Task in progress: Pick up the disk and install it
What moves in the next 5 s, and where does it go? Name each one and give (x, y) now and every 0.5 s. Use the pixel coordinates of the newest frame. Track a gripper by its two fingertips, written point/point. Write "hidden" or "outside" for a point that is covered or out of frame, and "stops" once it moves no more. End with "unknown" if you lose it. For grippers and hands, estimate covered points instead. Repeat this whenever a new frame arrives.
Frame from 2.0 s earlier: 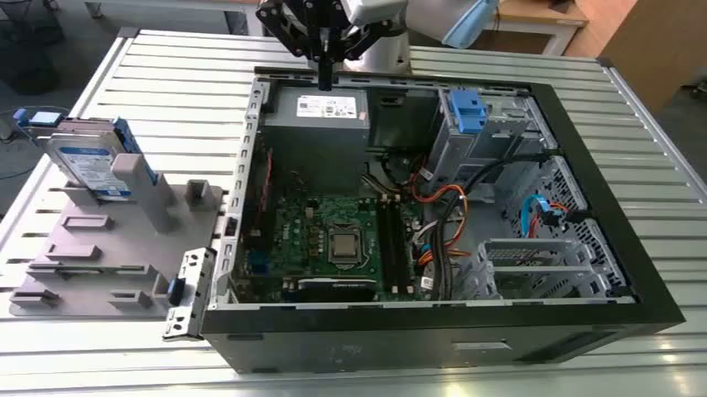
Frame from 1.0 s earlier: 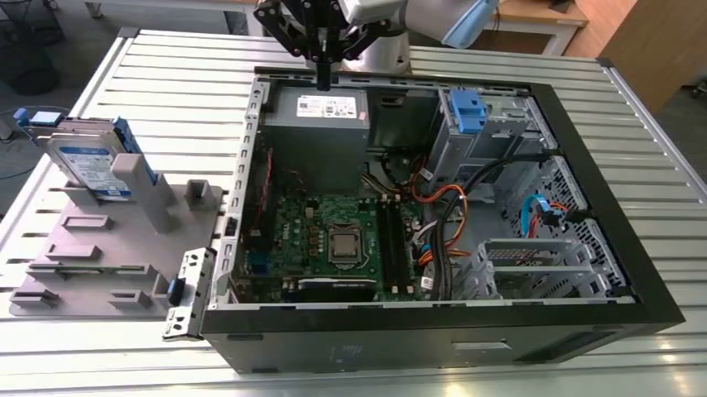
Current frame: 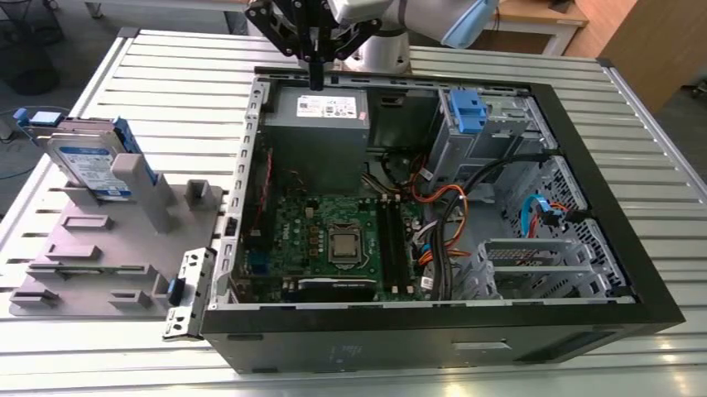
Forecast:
gripper: (321, 86)/(320, 86) (317, 86)/(317, 86) (313, 86)/(312, 86) (309, 86)/(308, 86) (302, 86)/(302, 86) (294, 86)/(294, 86) (288, 86)/(287, 86) (281, 86)/(281, 86) (280, 86)/(279, 86) stops

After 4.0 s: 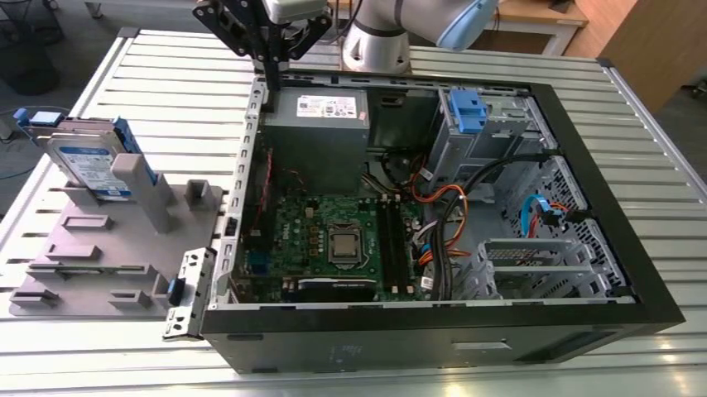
gripper: (280, 86)/(279, 86) (278, 86)/(277, 86) (276, 86)/(275, 86) (275, 86)/(275, 86) (275, 86)/(274, 86) (272, 86)/(272, 86) (267, 86)/(267, 86) (259, 86)/(259, 86) (251, 86)/(250, 86) (240, 86)/(240, 86) (232, 86)/(231, 86)

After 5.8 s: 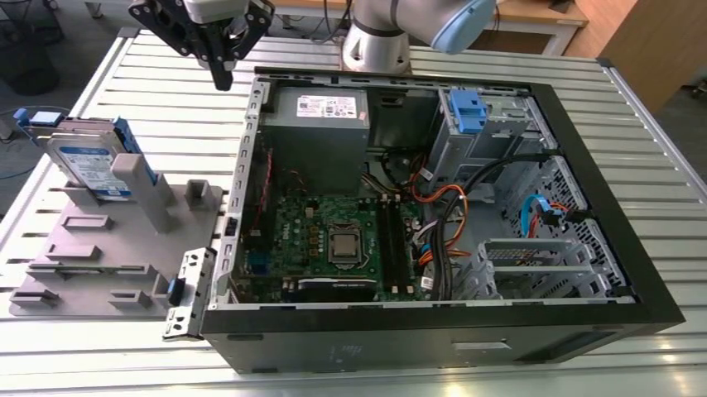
gripper: (230, 86)/(229, 86) (227, 86)/(227, 86) (227, 86)/(227, 86) (225, 86)/(224, 86) (217, 86)/(216, 86) (204, 87)/(203, 87) (189, 88)/(188, 88) (172, 88)/(172, 88) (145, 93)/(145, 93) (132, 96)/(131, 96) (120, 99)/(119, 99)

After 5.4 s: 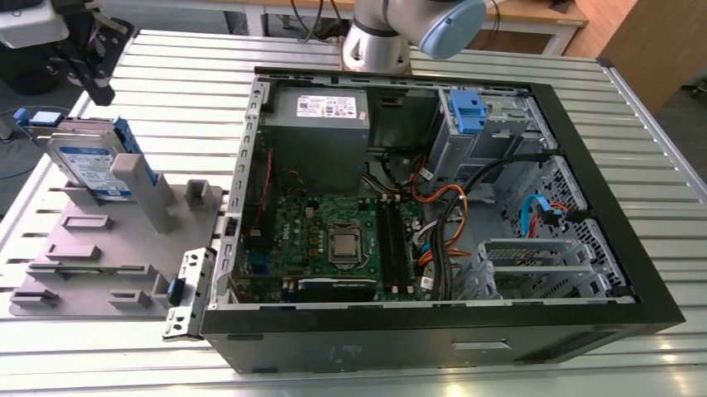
gripper: (111, 101)/(110, 101) (99, 103)/(98, 103) (89, 106)/(89, 106) (81, 108)/(81, 108) (78, 111)/(78, 111) (76, 114)/(76, 114) stops

